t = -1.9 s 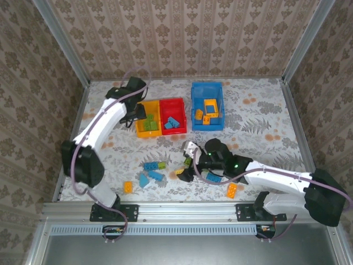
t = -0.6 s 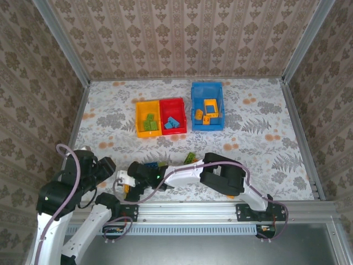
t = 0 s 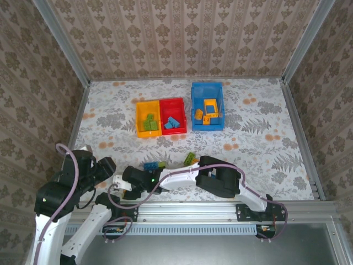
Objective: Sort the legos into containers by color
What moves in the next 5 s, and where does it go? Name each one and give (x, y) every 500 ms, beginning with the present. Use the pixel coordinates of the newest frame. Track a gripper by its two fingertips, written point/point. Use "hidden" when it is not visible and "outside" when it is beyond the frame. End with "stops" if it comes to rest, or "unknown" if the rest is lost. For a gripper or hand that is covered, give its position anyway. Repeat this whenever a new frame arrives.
orange lego brick: hidden hidden (180, 124) hidden hidden hidden hidden hidden hidden (206, 116) (206, 116)
robot's left gripper: (99, 169)/(111, 162) (106, 161)/(117, 155) (153, 137)/(164, 135) (174, 125)/(185, 124) (175, 126)/(186, 126) (171, 125)/(182, 125) (168, 128)/(178, 127) (167, 130)/(177, 129) (166, 129)/(176, 128) (156, 131)/(166, 129) (139, 150)/(150, 147)
robot's right gripper: (125, 193)/(126, 184) (130, 166)/(133, 156) (191, 119)/(200, 115) (204, 113)/(213, 113) (206, 116)/(214, 118) (202, 114)/(214, 119) (202, 113)/(209, 115) (202, 119)/(206, 120) (211, 120)/(214, 121) (205, 114)/(212, 114) (191, 153)/(203, 144)

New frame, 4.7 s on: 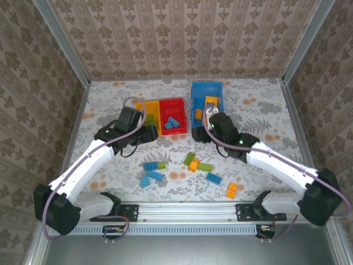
long green lego brick: (189, 159) (189, 159) (189, 159) (189, 160) (189, 160) (184, 154) (172, 141) (158, 126) (150, 116) stops
robot's left gripper: (145, 136)/(155, 133) (148, 157)/(160, 156) (183, 149)/(195, 152) (186, 154)/(196, 157) (187, 156)/(195, 158) (186, 155)/(192, 156) (152, 124)/(158, 124) (142, 112)/(147, 111) (142, 116)/(152, 114) (133, 129)/(144, 126) (122, 156)/(133, 151)
robot's right gripper: (195, 128)/(208, 125) (192, 156)/(203, 146) (205, 154)/(218, 144) (211, 157)/(225, 148) (211, 157)/(225, 149) (210, 157)/(223, 149) (189, 157)/(200, 147) (177, 146)/(189, 136) (186, 159)/(197, 148) (171, 183)/(177, 168) (158, 184)/(163, 170)

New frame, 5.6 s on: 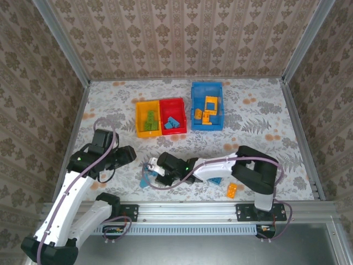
narrow blue lego brick: (152, 173) (173, 133) hidden hidden hidden (166, 118) (166, 118) (166, 118) (166, 118) (166, 118) hidden
long green lego brick: hidden (206, 167) (206, 167) (206, 167) (206, 167) (206, 167) (206, 167) (207, 167) (207, 167) (199, 151) (176, 126)
robot's left gripper: (121, 160)/(132, 155) (141, 143)/(151, 140) (147, 135)/(158, 132) (148, 134)/(159, 132) (147, 138)/(158, 136) (178, 153)/(188, 160) (201, 161)/(203, 173) (205, 161)/(207, 174) (205, 166)/(206, 173) (203, 153)/(205, 157) (159, 122)/(163, 124)
robot's right gripper: (157, 177)/(159, 173) (171, 133)/(175, 131) (168, 115)/(172, 115) (164, 115)/(173, 115) (169, 116)/(179, 114) (202, 142)/(214, 139) (223, 156)/(239, 154) (227, 160)/(243, 159) (227, 160)/(243, 160) (227, 158)/(242, 158) (206, 146)/(220, 143)

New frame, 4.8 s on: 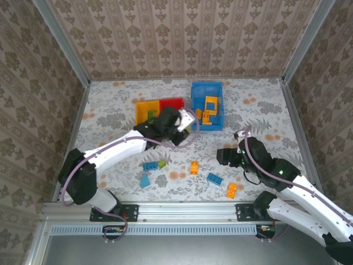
long green lego brick: (186, 129) (162, 122) (143, 116) (143, 116) hidden (143, 115) (143, 115) (143, 115) (143, 115) hidden hidden
orange lego brick: (232, 190) (232, 190) (232, 190) (232, 190) (232, 190) (232, 190) (232, 190) (231, 189) (221, 142) hidden hidden
robot's left gripper: (183, 129)/(186, 132) (141, 114)/(145, 115) (141, 113)/(149, 114) (141, 113)/(151, 114) (159, 127)/(171, 131) (193, 152)/(201, 162) (203, 158)/(209, 168) (203, 158)/(209, 168) (170, 131)/(181, 134) (162, 124)/(173, 125) (159, 124)/(170, 125)
robot's right gripper: (219, 151)/(234, 150) (190, 134)/(203, 130) (188, 133)/(202, 129) (190, 134)/(204, 129) (209, 147)/(223, 145) (229, 174)/(245, 180) (227, 184)/(239, 191) (229, 185)/(234, 188) (218, 136)/(223, 137) (209, 117)/(214, 117) (208, 115)/(217, 115)

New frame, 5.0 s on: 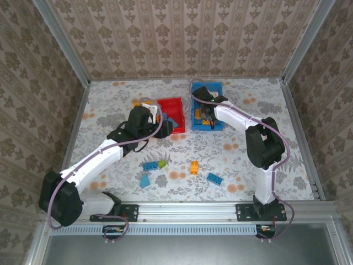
blue triangular lego piece: (145, 181) (145, 181) (145, 181) (145, 181) (145, 182) (145, 172) (146, 167) (169, 111) (174, 112) (175, 116) (175, 116)
robot's left gripper: (159, 124)/(171, 125) (145, 135)/(157, 134) (133, 172)/(146, 168) (135, 190)/(150, 185) (139, 185)/(151, 179) (141, 183)/(149, 179) (150, 144)/(158, 142) (165, 110)/(172, 108) (167, 110)/(177, 108) (162, 112)/(174, 110) (159, 137)/(171, 139)
robot's right gripper: (208, 115)/(217, 115) (204, 109)/(215, 109) (183, 148)/(194, 139) (175, 160)/(184, 148) (176, 161)/(185, 150) (176, 161)/(185, 150) (180, 146)/(191, 135) (180, 130)/(194, 123) (180, 124)/(195, 117) (189, 132)/(203, 127) (195, 159)/(209, 159)

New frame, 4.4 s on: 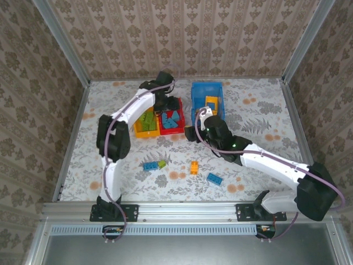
orange lego brick: (194, 167) (194, 167) (194, 168) (194, 168) (202, 136) (208, 111) hidden hidden (200, 103) stops
robot's left gripper: (165, 111)/(176, 109) (158, 137)/(171, 139) (155, 150)/(168, 155) (154, 153)/(166, 159) (161, 142)/(173, 147) (183, 115)/(196, 119) (192, 115)/(206, 122) (173, 132)/(186, 139) (158, 157)/(172, 161) (155, 174)/(171, 170) (155, 170)/(168, 164)
robot's right gripper: (187, 127)/(201, 122) (195, 159)/(208, 157) (187, 167)/(201, 167) (191, 168)/(199, 169) (206, 136)/(211, 137) (205, 106)/(210, 107) (199, 102)/(208, 105) (204, 101)/(215, 103) (192, 148)/(204, 142) (190, 151)/(201, 143) (190, 151)/(201, 143)

